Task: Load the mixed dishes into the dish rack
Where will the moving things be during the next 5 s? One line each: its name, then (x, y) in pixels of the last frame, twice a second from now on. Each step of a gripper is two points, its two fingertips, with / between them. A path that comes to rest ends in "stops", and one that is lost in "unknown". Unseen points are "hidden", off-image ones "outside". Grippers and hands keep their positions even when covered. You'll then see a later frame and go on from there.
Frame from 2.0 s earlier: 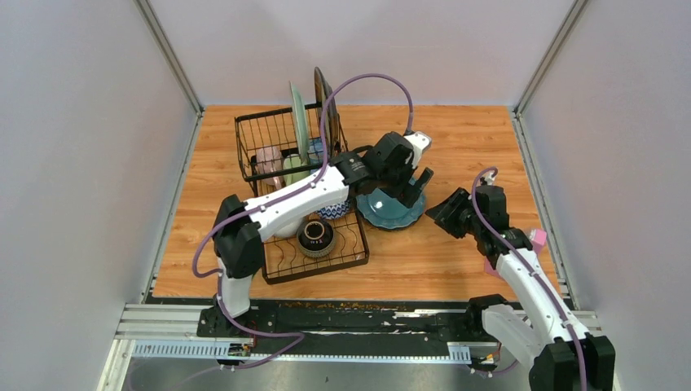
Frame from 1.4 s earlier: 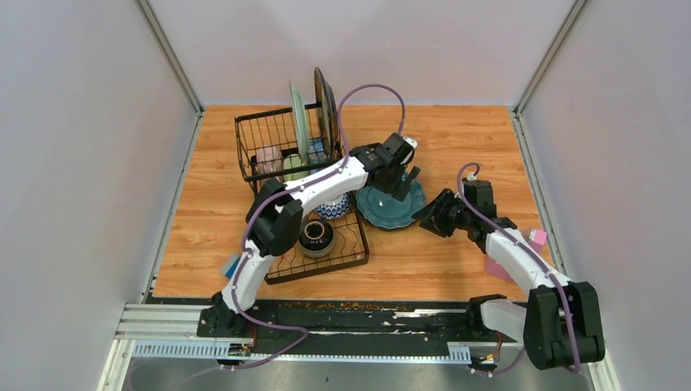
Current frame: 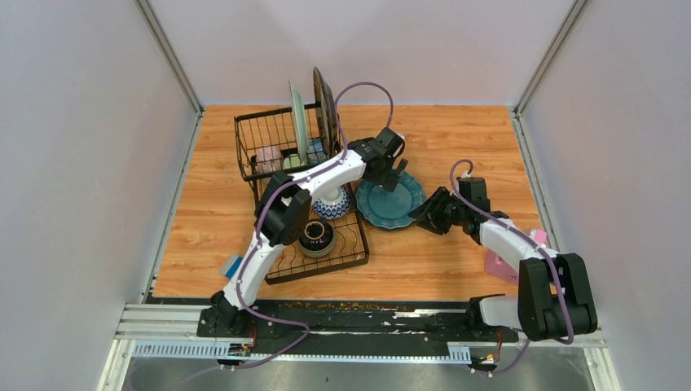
teal scalloped plate: (391, 200) (393, 202) (399, 211) (407, 224) (408, 226) (408, 226) (408, 226) (408, 226) (409, 227) stops
grey-blue round plate with white specks: (390, 202) (392, 203) (398, 213) (406, 225) (407, 227) (407, 227) (407, 227) (407, 227) (408, 228) (409, 229) (411, 232)
robot's left gripper: (364, 176)/(388, 187) (373, 178)/(395, 188) (385, 185)/(407, 195) (394, 193)/(415, 204) (389, 197)/(408, 208) (387, 199)/(404, 210) (387, 199)/(403, 209) (387, 200)/(400, 209) (388, 200)/(403, 211) (387, 201)/(404, 213) (391, 205)/(405, 215)
robot's right gripper: (410, 214)/(417, 221) (415, 210)/(422, 217) (424, 226)/(431, 235) (424, 231)/(430, 240) (429, 234)/(435, 242) (423, 241)/(429, 250) (422, 246)/(428, 255) (423, 249)/(428, 256) (423, 251)/(428, 258) (424, 246)/(429, 254) (425, 246)/(430, 253)

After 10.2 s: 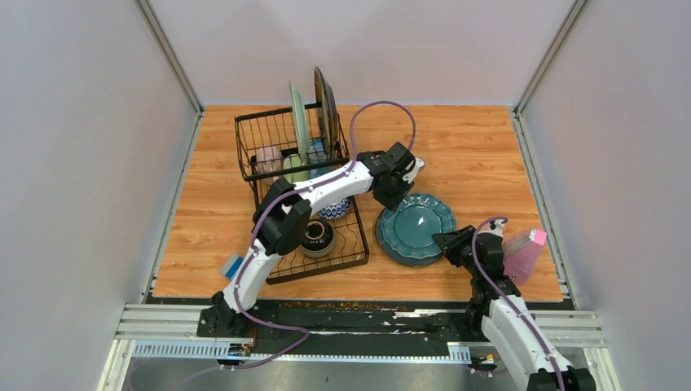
teal scalloped plate: (419, 226) (420, 224) (429, 223) (433, 222) (434, 220) (432, 218) (408, 230) (378, 245) (344, 233) (316, 213) (287, 156)
robot's left gripper: (391, 208)/(397, 213) (400, 218)/(408, 224) (399, 213)/(410, 222) (403, 208)/(416, 219) (398, 206)/(412, 223) (357, 202)/(376, 221) (280, 198)/(314, 205) (242, 202)/(278, 199) (211, 202)/(245, 189) (209, 208)/(239, 191) (214, 215)/(242, 197)
robot's right gripper: (432, 235)/(435, 239) (438, 230)/(440, 232) (448, 228)/(451, 230) (451, 228)/(454, 230) (455, 225)/(458, 228) (453, 224)/(456, 226) (437, 218)/(440, 219) (396, 241)/(400, 239) (360, 226)/(364, 223) (335, 203)/(339, 200) (305, 130)/(310, 127)

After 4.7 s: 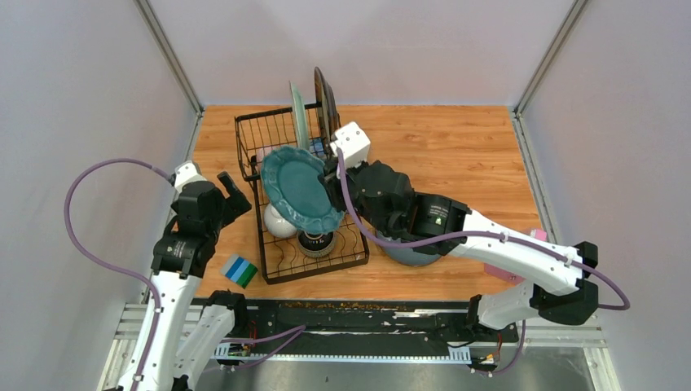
teal scalloped plate: (302, 190) (277, 133) (270, 111) (276, 102) (272, 106) (273, 115) (272, 120) (273, 124) stops
robot's left gripper: (212, 213)/(241, 195) (218, 215)/(245, 198) (223, 216)/(250, 199) (226, 214)/(253, 198) (228, 213)/(255, 197) (228, 213)/(255, 197) (230, 213)/(257, 197) (230, 213)/(257, 197) (229, 212)/(256, 197) (218, 176)/(248, 168) (255, 132)/(280, 129)
robot's right gripper: (322, 175)/(327, 171) (286, 108)/(292, 106) (269, 91)/(274, 89) (281, 86)/(285, 84) (280, 89)/(284, 88) (281, 97)/(285, 96) (279, 100)/(283, 98) (267, 105)/(274, 103) (258, 104)/(265, 101) (262, 133)/(271, 126) (362, 140)/(376, 136)

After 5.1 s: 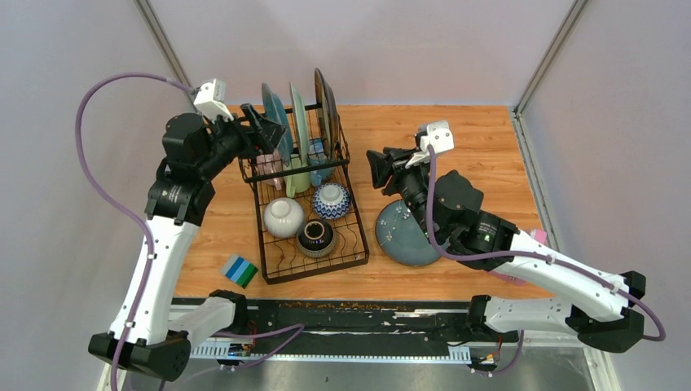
robot's left gripper: (261, 130)/(286, 126) (268, 126)/(289, 123) (272, 120)/(287, 117) (280, 116)/(284, 116) (280, 117)/(283, 117) (283, 118)/(286, 118) (287, 119)/(290, 119) (276, 121)/(279, 121) (281, 120)/(283, 120) (287, 120)/(289, 120) (281, 119)/(284, 119)
robot's right gripper: (370, 151)/(384, 148) (392, 158)/(405, 157) (386, 162)/(399, 161) (382, 165)/(394, 163) (381, 168)/(393, 166) (379, 168)/(391, 167) (376, 170)/(388, 168) stops

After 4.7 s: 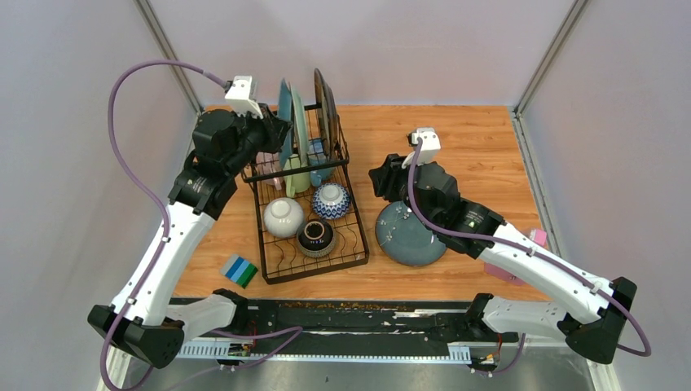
robot's left gripper: (287, 121)/(290, 121) (280, 118)/(283, 118) (280, 121)/(283, 121) (280, 121)/(283, 120) (267, 120)/(284, 118) (264, 119)/(289, 116) (255, 122)/(288, 120) (245, 143)/(279, 147) (268, 185)/(295, 197) (305, 209)/(331, 228) (274, 231)/(305, 233)
robot's right gripper: (372, 171)/(385, 170) (372, 171)/(385, 170) (372, 171)/(385, 169) (373, 172)/(386, 171) (375, 173)/(388, 172) (376, 173)/(388, 172) (379, 174)/(392, 173) (395, 181)/(419, 184) (407, 196)/(435, 202) (431, 210)/(452, 225) (384, 223)/(406, 230)

